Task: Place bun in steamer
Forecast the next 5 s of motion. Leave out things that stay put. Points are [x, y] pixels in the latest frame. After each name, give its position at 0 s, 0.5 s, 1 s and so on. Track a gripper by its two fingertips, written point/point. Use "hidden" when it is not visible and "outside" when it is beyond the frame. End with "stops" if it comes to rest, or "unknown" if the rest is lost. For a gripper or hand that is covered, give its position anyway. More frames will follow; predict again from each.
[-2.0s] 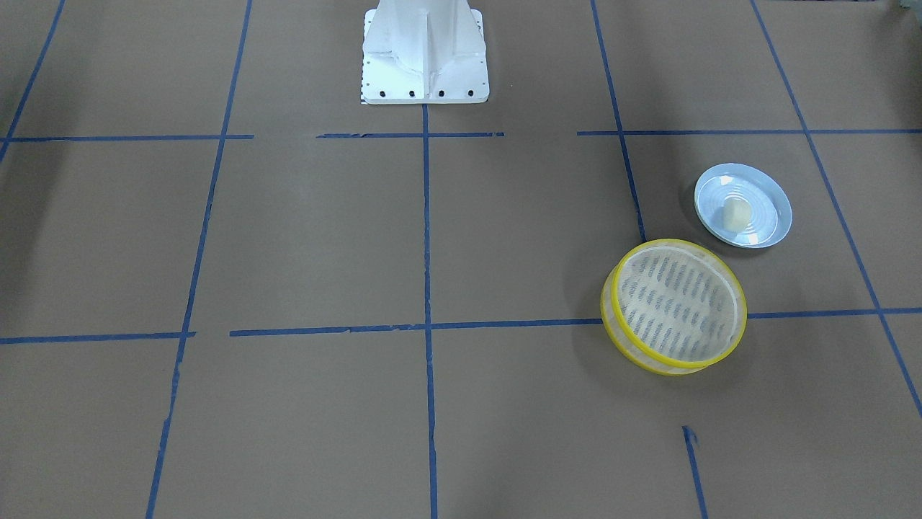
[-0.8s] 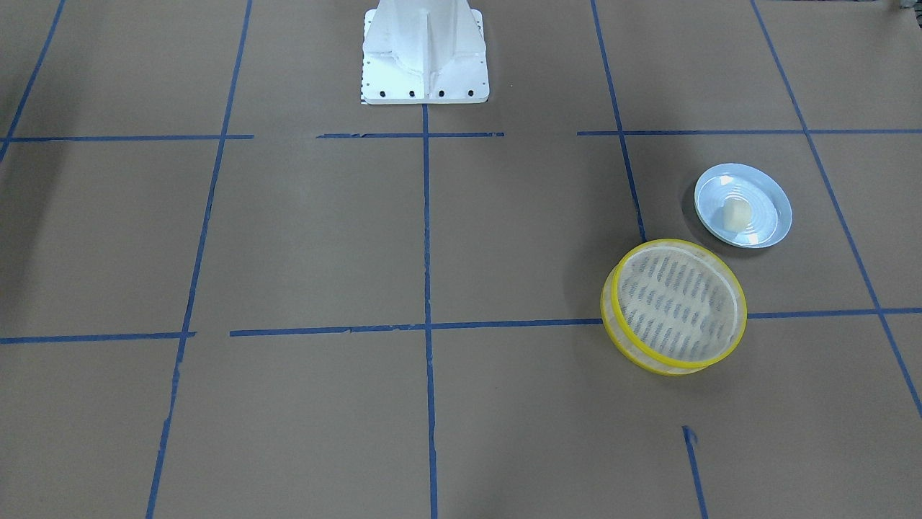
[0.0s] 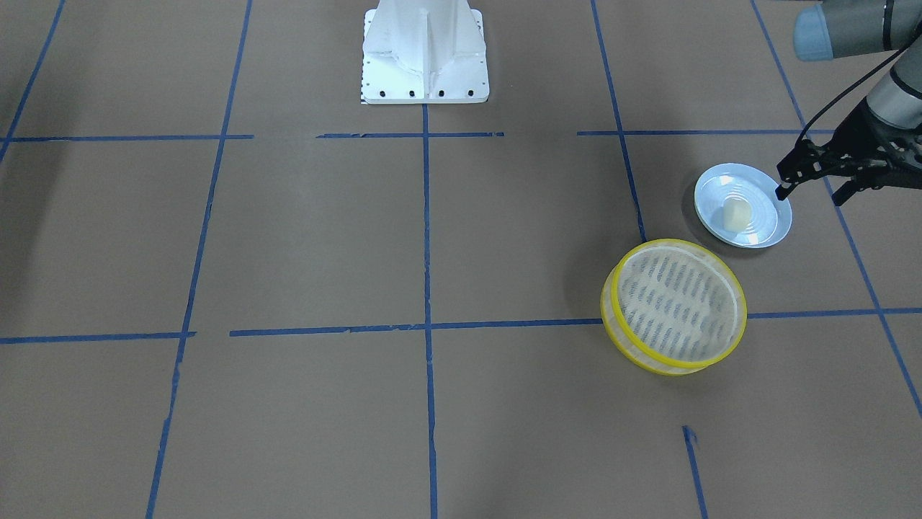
white bun: [736, 215] [736, 215] [736, 215] [736, 215] [736, 215] [738, 216] [739, 217] [742, 214] [751, 198] [763, 200] [771, 222]
robot's left gripper: [835, 202]/[782, 197] [794, 208]/[748, 205] [776, 214]/[730, 210] [771, 217]/[725, 213] [765, 216]/[720, 212] [757, 217]/[722, 214] [749, 217]/[727, 215] [741, 216]/[733, 215] [750, 195]/[742, 193] [792, 182]/[782, 181] [776, 220]/[765, 220]

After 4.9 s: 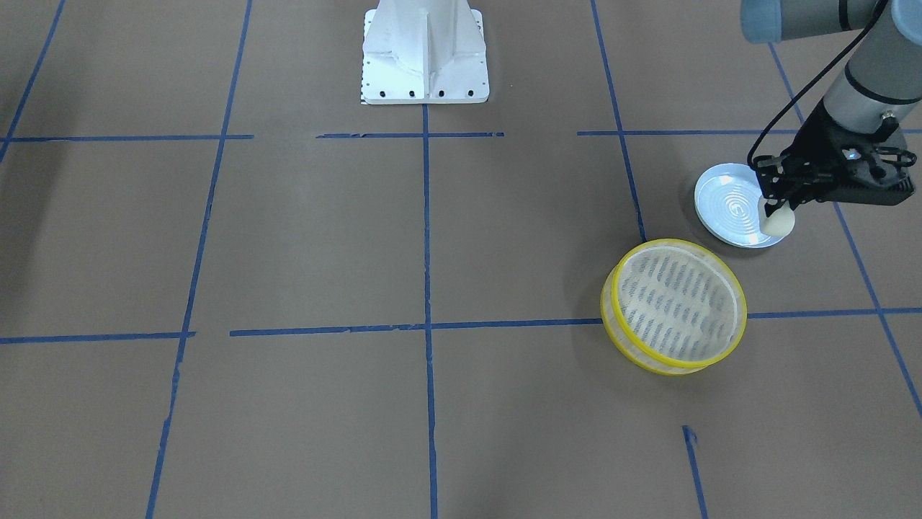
white bun: [777, 218] [728, 262] [692, 293] [682, 293] [673, 294] [666, 294] stops
robot's left gripper: [782, 213]/[771, 212] [720, 270]/[710, 268] [698, 291]/[689, 290] [683, 294]/[674, 292] [684, 296]/[665, 292] [708, 291]/[655, 280] [801, 252]/[737, 240] outside/[908, 202] outside outside outside

